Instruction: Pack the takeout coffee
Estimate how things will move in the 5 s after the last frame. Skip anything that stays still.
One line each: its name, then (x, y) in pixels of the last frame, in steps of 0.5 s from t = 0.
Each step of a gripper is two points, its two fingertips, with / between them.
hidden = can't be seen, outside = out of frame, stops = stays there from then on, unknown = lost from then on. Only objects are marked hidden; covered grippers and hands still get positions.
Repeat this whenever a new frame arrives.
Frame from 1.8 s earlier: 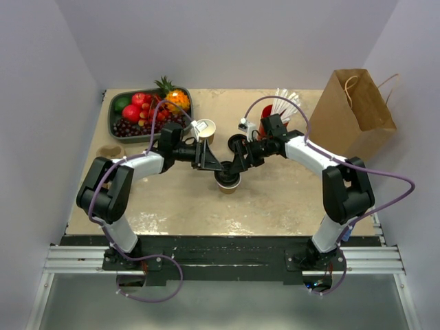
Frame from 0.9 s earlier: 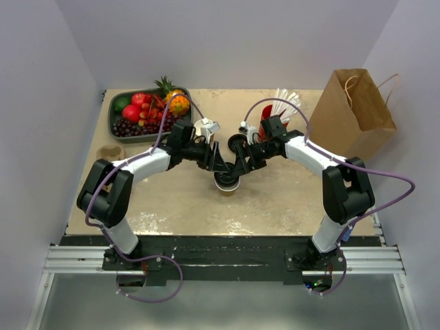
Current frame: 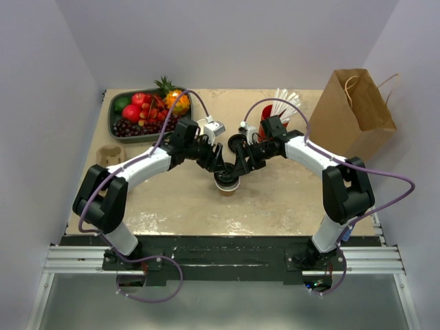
robot's left gripper: (219, 162)/(227, 169) (225, 166)/(231, 172) (226, 166)/(231, 172) (218, 157)/(224, 163) (203, 166)/(210, 170) (204, 173)/(210, 176) (208, 178)/(213, 179) stops
robot's right gripper: (232, 176)/(243, 172) (232, 176)/(243, 172) (232, 177)/(243, 172) (227, 177)/(238, 172) (224, 177)/(234, 171) (222, 177)/(233, 172) (220, 179)/(230, 173) (218, 178)/(228, 171) (218, 174)/(228, 166) (236, 157)/(247, 151) (238, 167)/(243, 163)

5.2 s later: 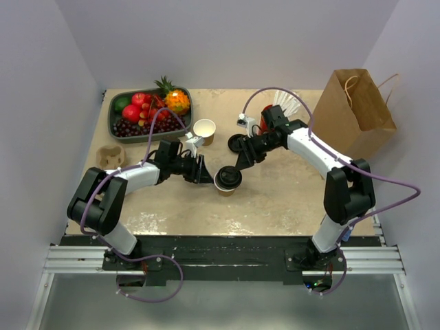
robot's left gripper: (209, 179)/(214, 181) (209, 181)/(214, 182) (209, 181)/(214, 182) (203, 178)/(209, 180) (213, 176)/(217, 179) (216, 182)/(220, 183) stops
robot's right gripper: (235, 170)/(241, 166) (232, 174)/(237, 171) (229, 176)/(235, 173) (230, 171)/(237, 166) (231, 174)/(239, 169) (231, 181)/(238, 177) (230, 182)/(237, 179) stops

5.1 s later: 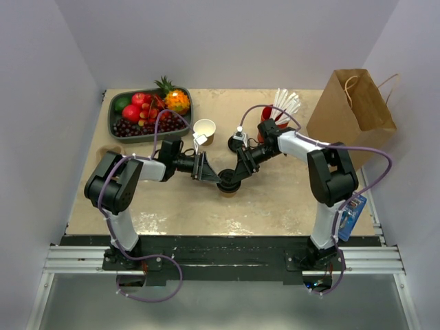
robot's right gripper: (231, 182)/(234, 179) (230, 175)/(233, 176) (227, 172)/(231, 175) (229, 172)/(234, 174) (230, 174)/(236, 176) (230, 172)/(237, 175) (232, 171)/(240, 170) (236, 170)/(244, 168) (238, 176)/(245, 176) stops

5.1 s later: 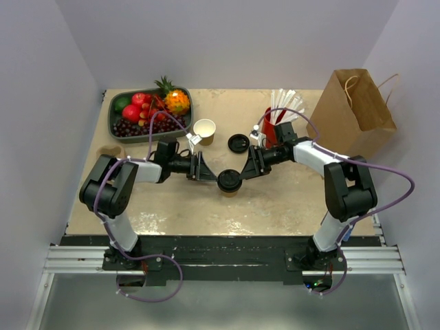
brown paper coffee cup: (230, 185) (230, 185) (230, 185) (230, 185) (230, 185) (227, 184) (202, 164) (181, 158) stops
black plastic lid: (230, 180) (230, 181) (230, 181) (230, 181) (230, 181) (227, 180) (202, 159) (181, 152) (177, 152) stops
robot's left gripper: (213, 179)/(218, 179) (214, 178)/(218, 179) (214, 178)/(218, 179) (214, 175)/(219, 176) (200, 161)/(205, 166) (176, 148)/(183, 153) (163, 141)/(172, 148) (161, 141)/(170, 147) (160, 131)/(170, 138) (179, 128)/(189, 137) (110, 148)/(120, 156)
robot's right gripper: (239, 178)/(245, 178) (240, 180)/(244, 181) (240, 181)/(244, 182) (239, 179)/(246, 178) (245, 185)/(249, 168) (236, 202)/(237, 182) (204, 175)/(210, 161) (181, 174)/(188, 157) (203, 176)/(212, 155) (261, 138)/(277, 124) (250, 138)/(265, 127)

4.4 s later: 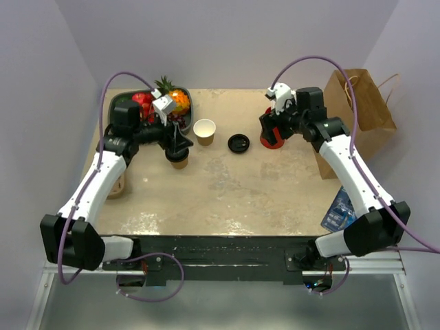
cardboard cup carrier: (111, 171) (111, 171) (111, 171) (111, 171) (111, 171) (111, 171) (111, 171) (111, 170) (110, 167) (107, 164) (102, 161)
cardboard cup carrier: (112, 173) (112, 173) (112, 173) (112, 173) (112, 173) (112, 173) (112, 173) (112, 173) (110, 170) (108, 167) (122, 175)
robot's left gripper: (184, 134)/(193, 142) (114, 140)/(125, 149) (106, 164)/(119, 166) (103, 165)/(117, 166) (104, 165)/(117, 166) (103, 165)/(115, 166) (104, 167)/(116, 169) (105, 169)/(116, 170) (106, 170)/(115, 170) (101, 163)/(110, 163) (100, 164)/(108, 165)
robot's right gripper: (261, 136)/(278, 122) (251, 137)/(266, 125) (247, 142)/(261, 132) (247, 144)/(261, 134) (246, 145)/(260, 136) stops

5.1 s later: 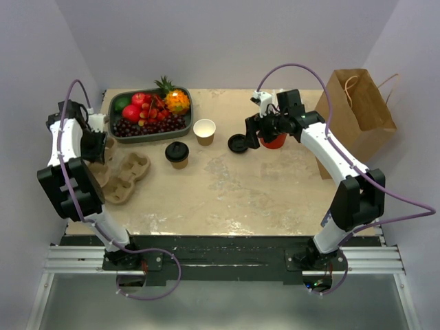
cardboard cup carrier: (100, 159) (128, 165) (136, 177) (143, 175) (148, 163) (144, 154) (143, 151) (141, 142) (149, 128) (171, 119) (181, 118)
cardboard cup carrier: (127, 178) (127, 178) (121, 175) (114, 171) (105, 168) stops
robot's left gripper: (96, 162)/(104, 162) (128, 162)/(134, 165) (147, 186)/(151, 189) (124, 170)/(130, 171) (145, 161)/(150, 164) (142, 153)/(148, 155) (140, 150)/(146, 152) (138, 143)/(144, 145) (142, 128)/(148, 131) (167, 116)/(172, 121) (178, 117)/(182, 123)
robot's right gripper: (244, 145)/(258, 136) (245, 146)/(258, 137) (248, 146)/(261, 135) (248, 144)/(262, 132) (289, 85)/(314, 74) (384, 81)/(418, 79) (382, 115)/(411, 113) (370, 113)/(393, 111) (380, 107)/(382, 107) (373, 121)/(374, 121) (378, 103)/(402, 99)

